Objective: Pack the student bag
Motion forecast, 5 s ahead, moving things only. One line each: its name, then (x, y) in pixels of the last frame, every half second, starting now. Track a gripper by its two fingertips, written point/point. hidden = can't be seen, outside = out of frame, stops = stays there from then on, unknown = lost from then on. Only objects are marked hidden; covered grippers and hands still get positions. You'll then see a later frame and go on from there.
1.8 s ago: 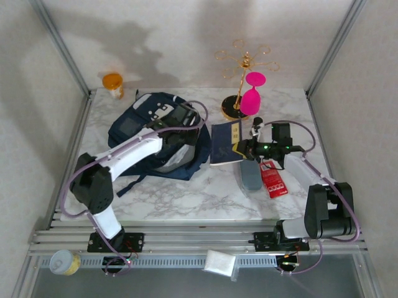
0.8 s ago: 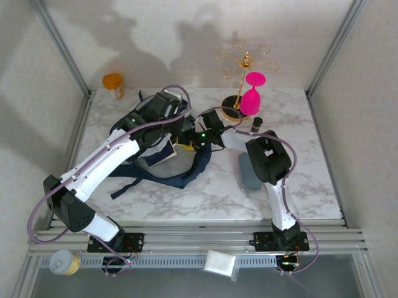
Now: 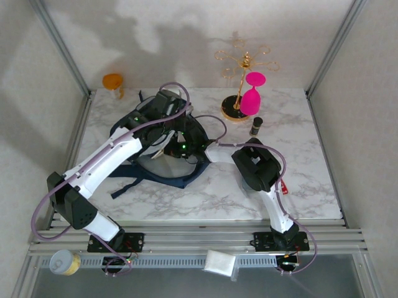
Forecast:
navy blue backpack: (160, 143) (163, 139) (166, 137) (167, 136) (166, 132) (166, 131) stops
robot's left gripper: (179, 116)/(179, 116) (190, 114)/(190, 114) (195, 120)/(205, 117) (134, 156)/(143, 149) (131, 165)/(139, 156) (136, 164)/(142, 154) (140, 152)/(140, 152) (140, 147)/(140, 146) (138, 146)/(138, 146) (130, 147)/(130, 147) (134, 146)/(134, 146)
robot's right gripper: (164, 151)/(164, 151) (183, 147)/(184, 147) (211, 148)/(215, 149) (183, 164)/(187, 164) (183, 152)/(189, 151) (158, 172)/(166, 170) (157, 162)/(166, 160) (159, 158)/(167, 156) (160, 157)/(161, 156) (177, 161)/(177, 161) (157, 163)/(161, 162)

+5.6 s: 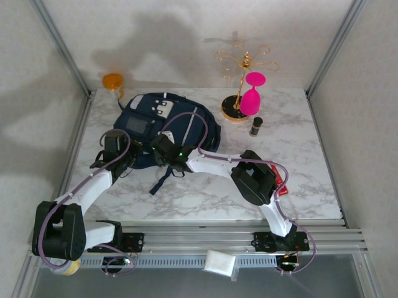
navy blue backpack: (165, 130) (165, 130) (164, 130) (163, 130) (162, 130) (162, 130) (152, 137) (155, 134) (156, 135) stops
robot's left gripper: (139, 146)/(139, 146) (139, 146)/(139, 146) (138, 147)/(138, 147) (129, 150)/(130, 149) (154, 175)/(161, 162) (165, 162)/(165, 162) (144, 164)/(144, 164) (153, 164)/(154, 164) (160, 164)/(160, 164) stops
robot's right gripper: (159, 156)/(165, 155) (163, 153)/(166, 152) (169, 155)/(171, 155) (182, 165)/(183, 165) (180, 169)/(180, 169) (182, 170)/(182, 170) (198, 170)/(198, 170) (163, 174)/(171, 172) (169, 172)/(177, 171) (178, 170)/(183, 169) (180, 173)/(184, 171)

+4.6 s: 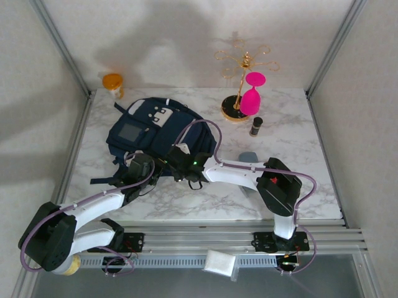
navy blue backpack: (158, 136) (156, 137) (154, 139) (152, 140) (150, 142) (148, 141) (149, 140) (169, 138) (172, 136) (172, 135) (165, 138)
robot's left gripper: (162, 163)/(162, 163) (162, 163)/(162, 163) (154, 164)/(155, 163) (141, 171)/(148, 160) (168, 181)/(173, 167) (163, 173)/(163, 172) (149, 170)/(150, 170) (143, 165)/(143, 165) (136, 169)/(146, 156) (159, 171)/(159, 169) (131, 168)/(131, 167)
robot's right gripper: (178, 171)/(183, 170) (180, 172)/(183, 171) (187, 171)/(187, 171) (185, 173)/(185, 173) (183, 176)/(183, 176) (189, 172)/(189, 172) (200, 165)/(200, 165) (189, 183)/(190, 183) (175, 179)/(175, 179) (178, 178)/(178, 177) (199, 164)/(200, 164)

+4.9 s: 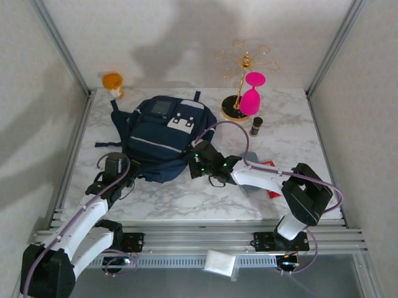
robot's left gripper: (134, 165)/(135, 165) (128, 169)/(128, 168) (116, 169)/(123, 159) (145, 160)/(154, 153) (164, 161)/(174, 155) (151, 162)/(160, 155) (147, 146)/(159, 138) (173, 154)/(185, 152) (171, 150)/(183, 152) (172, 148)/(180, 148) (162, 151)/(175, 149)
robot's right gripper: (192, 165)/(192, 165) (204, 155)/(204, 155) (198, 161)/(205, 159) (191, 131)/(204, 133) (191, 126)/(200, 129) (195, 128)/(195, 128) (198, 138)/(199, 139) stops

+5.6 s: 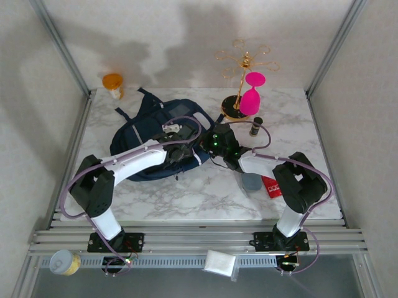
robot's left gripper: (169, 152)/(185, 148) (160, 153)/(174, 149) (161, 155)/(178, 150) (166, 155)/(184, 151) (161, 156)/(176, 152) (153, 158)/(167, 153) (164, 155)/(173, 151) (164, 158)/(169, 154) (170, 155)/(174, 152) (171, 147)/(171, 147) (161, 155)/(161, 155)
robot's right gripper: (195, 140)/(196, 140) (195, 140)/(196, 140) (195, 139)/(196, 140) (195, 140)/(195, 140) (194, 139)/(194, 140) (194, 139)/(194, 139) (194, 139)/(194, 139) (194, 138)/(194, 139) (197, 137)/(197, 137) (198, 135)/(198, 135) (202, 133)/(202, 133)

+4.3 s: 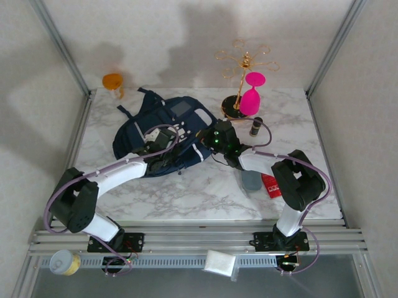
navy blue backpack: (164, 135) (164, 136) (167, 136) (169, 136) stops
robot's left gripper: (172, 149)/(173, 148) (170, 148)/(171, 148) (157, 158)/(158, 158) (175, 146)/(184, 143) (180, 152)/(189, 148) (178, 152)/(188, 148) (173, 138)/(186, 137) (188, 135)/(201, 138) (190, 141)/(200, 144) (188, 144)/(197, 146) (184, 150)/(191, 149)
robot's right gripper: (198, 136)/(198, 136) (198, 135)/(199, 135) (206, 130)/(206, 131) (203, 138)/(209, 143) (193, 149)/(196, 152) (194, 148)/(194, 148) (193, 141)/(193, 141) (195, 139)/(195, 139) (196, 137)/(196, 137) (196, 134)/(196, 134) (195, 132)/(195, 132)

